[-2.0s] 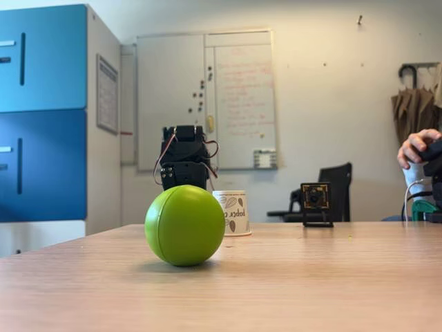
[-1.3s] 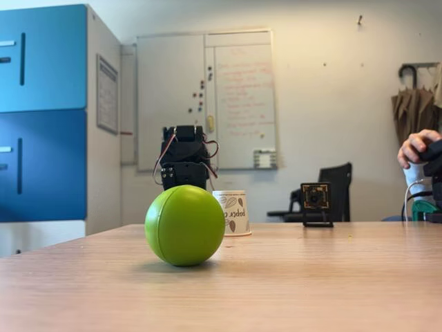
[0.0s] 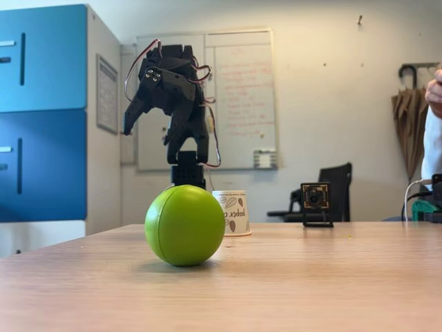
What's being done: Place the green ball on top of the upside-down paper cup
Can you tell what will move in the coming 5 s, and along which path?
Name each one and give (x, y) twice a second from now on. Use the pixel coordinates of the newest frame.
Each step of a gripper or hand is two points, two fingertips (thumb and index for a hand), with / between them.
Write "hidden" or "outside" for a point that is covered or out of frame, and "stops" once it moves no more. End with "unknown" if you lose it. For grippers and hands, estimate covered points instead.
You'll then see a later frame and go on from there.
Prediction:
green ball: (185, 225) (185, 225) (185, 225) (185, 222) (186, 205) (186, 187) (186, 158) (185, 80) (198, 121) (215, 151) (226, 164)
human hand: outside outside outside outside outside outside outside (435, 104)/(441, 81) (425, 116)/(434, 99) (424, 117)/(435, 103) (429, 109)/(439, 95)
gripper: (162, 146)/(138, 140) (202, 187)/(161, 176) (219, 195)/(165, 181) (229, 218)/(173, 206) (218, 249)/(160, 239) (215, 216)/(175, 200) (206, 24)/outside (206, 62)/(179, 41) (214, 135)/(189, 126) (233, 159)/(212, 155) (243, 173)/(224, 169)

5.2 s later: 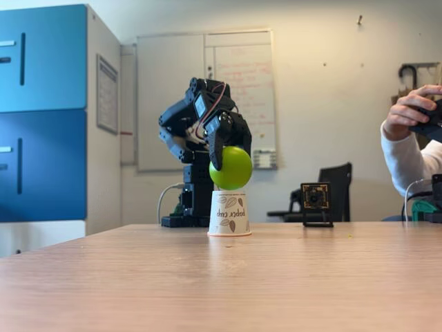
human hand: (432, 105)/(441, 91) (431, 107)/(441, 92) (430, 109)/(441, 94) (427, 113)/(440, 100) (421, 122)/(433, 109) (418, 127)/(428, 114) (424, 132)/(429, 120) (427, 137)/(431, 125) (428, 143)/(432, 130) (428, 147)/(433, 133) outside
gripper: (247, 178)/(228, 175) (249, 185)/(228, 182) (249, 184)/(223, 180) (249, 178)/(218, 173) (250, 169)/(217, 163) (237, 126)/(204, 108) (179, 94)/(148, 77) (170, 192)/(169, 192) (179, 228)/(179, 228) stops

